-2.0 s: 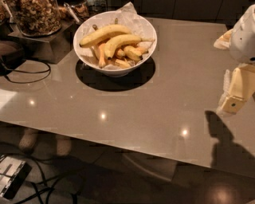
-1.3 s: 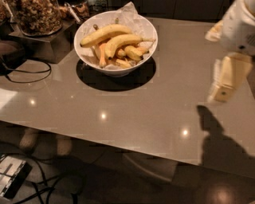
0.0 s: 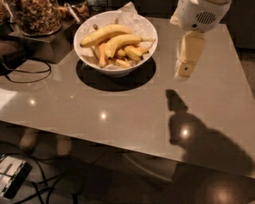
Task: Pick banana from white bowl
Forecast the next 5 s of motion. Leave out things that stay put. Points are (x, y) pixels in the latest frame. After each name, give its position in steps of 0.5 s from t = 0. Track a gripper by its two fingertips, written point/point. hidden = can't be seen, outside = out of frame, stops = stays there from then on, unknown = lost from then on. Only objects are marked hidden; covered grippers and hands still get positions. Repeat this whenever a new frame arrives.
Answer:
robot gripper: (181, 79)/(173, 22) (159, 63)/(148, 10) (148, 54)/(138, 5) (144, 48)/(136, 2) (138, 45)/(132, 5) (132, 43)/(127, 10) (126, 42)/(121, 14) (124, 43)/(120, 18) (123, 45)/(119, 22) (122, 46)/(118, 23) (121, 46)/(117, 25)

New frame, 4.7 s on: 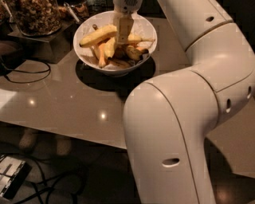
robot gripper: (121, 46)/(117, 24) (120, 46)/(117, 25) (119, 47)/(116, 26) (119, 48)/(116, 28) (120, 49)/(117, 30) (121, 51)/(117, 31) (121, 52)/(117, 32) (120, 53)/(117, 34) (120, 54)/(117, 34) (120, 53)/(117, 35) (120, 50)/(118, 35)

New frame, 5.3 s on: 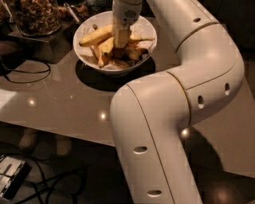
yellow banana: (122, 41) (124, 41) (125, 41) (124, 39) (118, 37) (112, 35) (107, 31) (105, 28) (96, 29) (87, 32) (86, 32)
robot gripper: (120, 47)/(118, 36) (121, 44)/(120, 34) (124, 43)/(122, 34) (124, 42)/(122, 32) (119, 39)/(117, 30) (114, 37)/(113, 27) (108, 33)/(108, 24) (106, 29)/(105, 20) (97, 29)/(97, 20) (89, 32)/(89, 23) (88, 33)/(88, 23)

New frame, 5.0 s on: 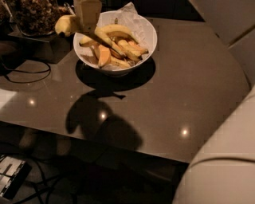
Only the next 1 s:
yellow banana: (86, 32) (75, 40) (72, 45)
robot gripper: (88, 33)/(88, 23) (77, 42)/(77, 31) (73, 47)/(73, 36)

